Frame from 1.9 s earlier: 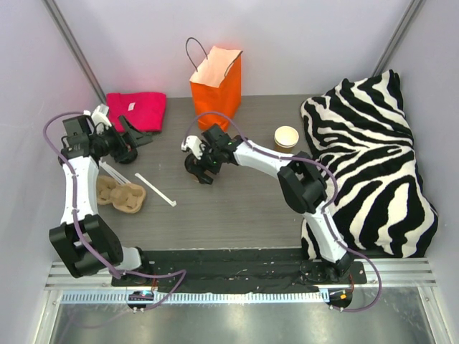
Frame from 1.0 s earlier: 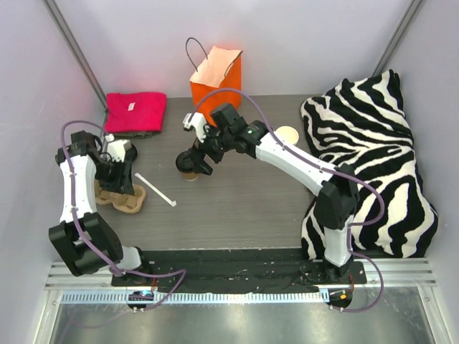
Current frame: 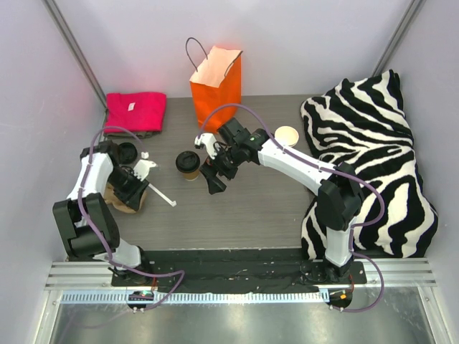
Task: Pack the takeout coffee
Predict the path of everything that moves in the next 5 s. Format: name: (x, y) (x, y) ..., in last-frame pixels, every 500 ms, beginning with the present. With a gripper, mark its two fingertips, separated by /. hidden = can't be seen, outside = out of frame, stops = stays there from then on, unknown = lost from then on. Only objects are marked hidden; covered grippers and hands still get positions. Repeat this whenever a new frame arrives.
brown pulp cup carrier: (120, 193) (120, 193) (121, 192) (122, 189) (121, 186) (121, 184) (119, 182) (115, 179) (111, 177) (120, 184) (129, 187)
brown pulp cup carrier: (120, 195) (120, 195) (121, 194) (122, 192) (122, 191) (123, 191) (125, 192) (130, 193) (134, 195) (132, 193) (131, 192)
robot's left gripper: (134, 206)/(138, 209) (136, 205)/(140, 209) (138, 207)/(139, 208) (137, 199)/(137, 199) (130, 192)/(130, 192) (124, 186)/(124, 186) (115, 178)/(115, 179) (106, 166)/(107, 166) (101, 160)/(101, 160) (96, 158)/(96, 158) (112, 183)/(127, 192)
robot's right gripper: (211, 192)/(220, 175) (212, 192)/(221, 175) (213, 192)/(223, 175) (212, 191)/(221, 175) (204, 186)/(213, 172) (188, 177)/(198, 167) (177, 179)/(187, 169) (176, 180)/(186, 170) (174, 183)/(184, 172) (164, 206)/(170, 187) (162, 212)/(166, 192)

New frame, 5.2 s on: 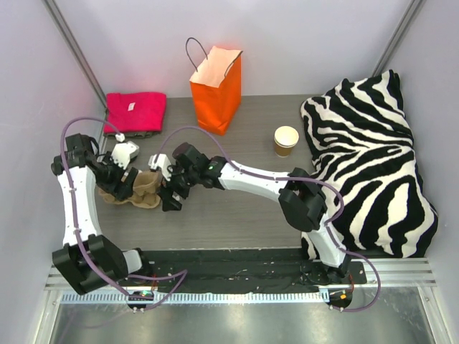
brown pulp cup carrier: (130, 186) (129, 185) (121, 173) (109, 154) (104, 153) (105, 161) (116, 188) (123, 206) (125, 209) stops
brown pulp cup carrier: (132, 193) (131, 192) (130, 190) (128, 189) (128, 188) (131, 190) (142, 204) (183, 209) (198, 193) (195, 189) (194, 188)
robot's left gripper: (118, 183)/(132, 194) (120, 178)/(129, 191) (122, 183)/(122, 184) (104, 160)/(104, 161) (99, 158)/(99, 158) (100, 165)/(100, 165) (111, 190)/(111, 190) (121, 211)/(122, 211) (113, 197)/(134, 209) (113, 191)/(135, 202) (112, 180)/(135, 190)
robot's right gripper: (164, 209)/(169, 190) (167, 201)/(172, 182) (167, 200)/(172, 181) (157, 203)/(162, 183) (143, 212)/(147, 190) (146, 199)/(146, 198) (161, 207)/(161, 206) (212, 217)/(212, 217) (221, 195)/(221, 194) (212, 194)/(212, 194) (216, 207)/(211, 189)

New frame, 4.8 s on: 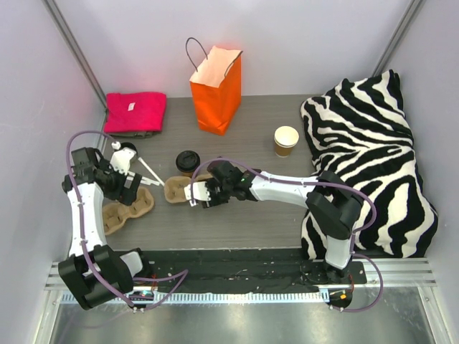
orange paper bag: (217, 90) (217, 90) (217, 90) (217, 90) (227, 109) (241, 145) (253, 171) (257, 172) stops
robot's left gripper: (113, 188)/(136, 198) (114, 174)/(137, 183) (119, 169)/(142, 175) (118, 170)/(141, 176) (119, 170)/(143, 177) (138, 169)/(158, 181) (144, 191)/(166, 187) (157, 195)/(168, 188) (163, 198)/(172, 191) (162, 200)/(173, 191) (164, 202)/(171, 196)
robot's right gripper: (212, 199)/(209, 188) (205, 184)/(205, 159) (203, 99)/(216, 77) (206, 94)/(209, 88) (218, 96)/(218, 96) (241, 145)/(241, 145) (252, 185)/(253, 173) (248, 165)/(259, 136) (268, 110)/(284, 91) (270, 131)/(276, 114) (270, 130)/(270, 129)

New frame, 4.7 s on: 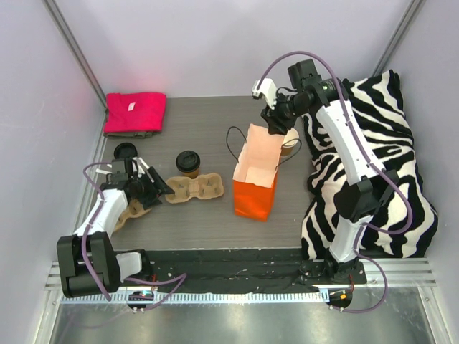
orange paper bag: (257, 172) (257, 172) (257, 171) (257, 172) (256, 175) (249, 180) (242, 185) (241, 188) (237, 187) (231, 193) (230, 197)
brown pulp cup carrier: (194, 188) (193, 188) (193, 188) (187, 184) (172, 166) (167, 131) (209, 121) (224, 121) (238, 154) (233, 181) (230, 199)
robot's left gripper: (161, 201)/(173, 191) (166, 202)/(170, 199) (166, 200)/(170, 196) (162, 192)/(162, 192) (141, 166)/(141, 166) (130, 115)/(130, 116) (181, 97)/(181, 98) (192, 78)/(193, 79) (223, 125)/(224, 126) (232, 154)/(232, 154) (230, 170)/(230, 171)
robot's right gripper: (269, 132)/(273, 123) (269, 129)/(269, 129) (268, 130)/(268, 130) (268, 132)/(268, 132) (270, 134)/(270, 134) (256, 142)/(256, 142) (255, 146)/(255, 146) (255, 146)/(255, 146) (254, 143)/(254, 143) (246, 150)/(246, 150) (250, 158)/(250, 158)

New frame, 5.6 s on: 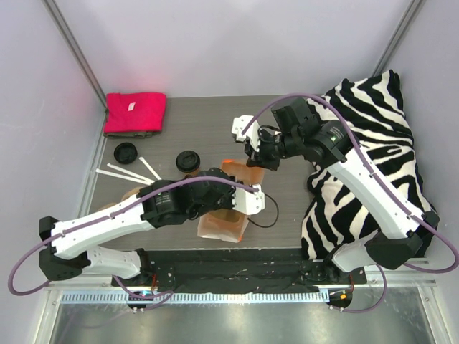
orange paper bag: (230, 201) (223, 201) (223, 208) (225, 213) (222, 213) (220, 211) (222, 209) (231, 206) (244, 194) (246, 188) (246, 188)
brown pulp cup carrier: (231, 203) (227, 202) (227, 211) (227, 217) (225, 218) (224, 216) (227, 213) (234, 210) (242, 203) hidden hidden
robot's left gripper: (229, 181)/(229, 181) (229, 176)/(229, 176) (228, 185)/(228, 185) (230, 193)/(230, 194) (227, 192)/(228, 196) (226, 185)/(228, 201) (231, 174)/(233, 195) (195, 126)/(214, 151) (168, 142)/(194, 149) (176, 153)/(199, 160) (176, 153)/(199, 161)
robot's right gripper: (247, 163)/(247, 163) (245, 166)/(245, 166) (242, 174)/(242, 174) (242, 174)/(242, 174) (241, 174)/(241, 174) (243, 171)/(243, 171) (246, 175)/(246, 175) (261, 170)/(261, 170) (279, 169)/(282, 166) (277, 172)/(287, 163) (274, 172)/(287, 162)

